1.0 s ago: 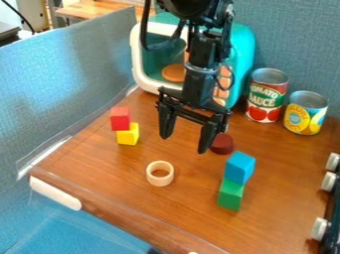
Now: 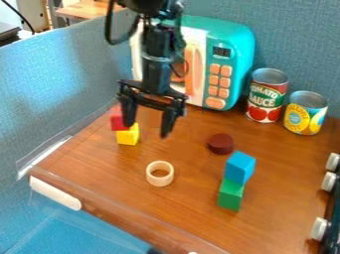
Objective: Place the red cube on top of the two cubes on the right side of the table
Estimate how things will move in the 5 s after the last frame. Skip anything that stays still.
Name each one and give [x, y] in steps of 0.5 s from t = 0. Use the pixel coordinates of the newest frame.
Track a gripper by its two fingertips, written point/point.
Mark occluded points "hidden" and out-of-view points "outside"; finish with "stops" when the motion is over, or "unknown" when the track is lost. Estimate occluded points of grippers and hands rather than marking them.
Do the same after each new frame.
red cube: [120, 119] [120, 119] [120, 119] [120, 119] [120, 119] [120, 119] [147, 111] [212, 101] [266, 137] [271, 153] [256, 147]
black robot gripper: [128, 126]/[164, 137] [109, 120]/[144, 126] [95, 117]/[130, 121] [94, 118]/[129, 120] [98, 125]/[132, 125] [107, 126]/[132, 126] [135, 117]/[160, 119] [197, 106]/[226, 113] [249, 139]/[279, 153] [256, 154]/[284, 169] [240, 148]/[268, 162]

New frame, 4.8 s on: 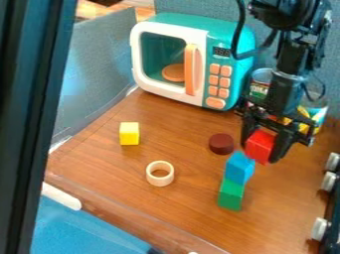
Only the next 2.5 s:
red cube: [260, 147] [250, 146] [239, 146] [237, 146] [239, 147] [242, 148]
black robot gripper: [244, 148]/[272, 162] [234, 148]/[262, 161] [224, 148]/[252, 160] [220, 147]/[250, 159] [219, 144]/[253, 157] [218, 142]/[256, 156]

